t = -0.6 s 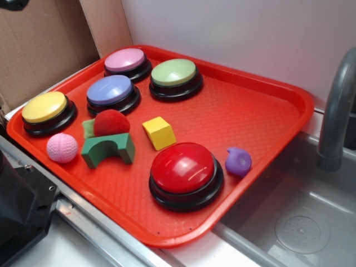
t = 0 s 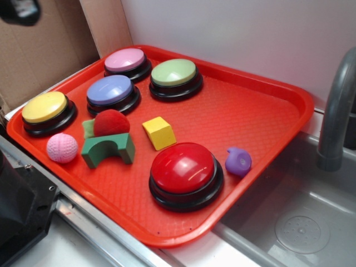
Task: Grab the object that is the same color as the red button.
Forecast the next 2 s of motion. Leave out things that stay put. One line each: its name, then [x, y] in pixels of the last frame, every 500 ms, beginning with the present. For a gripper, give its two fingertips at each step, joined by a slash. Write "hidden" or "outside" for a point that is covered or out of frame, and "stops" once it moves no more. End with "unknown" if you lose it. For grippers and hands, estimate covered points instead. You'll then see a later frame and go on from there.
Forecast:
red plush strawberry: [108, 125] [108, 125] [108, 125] [112, 124] [117, 124]
robot's right gripper: outside/[24, 24] [34, 62]/[82, 58] [69, 105]/[113, 96] [90, 126]/[130, 116] [102, 130]/[132, 122]

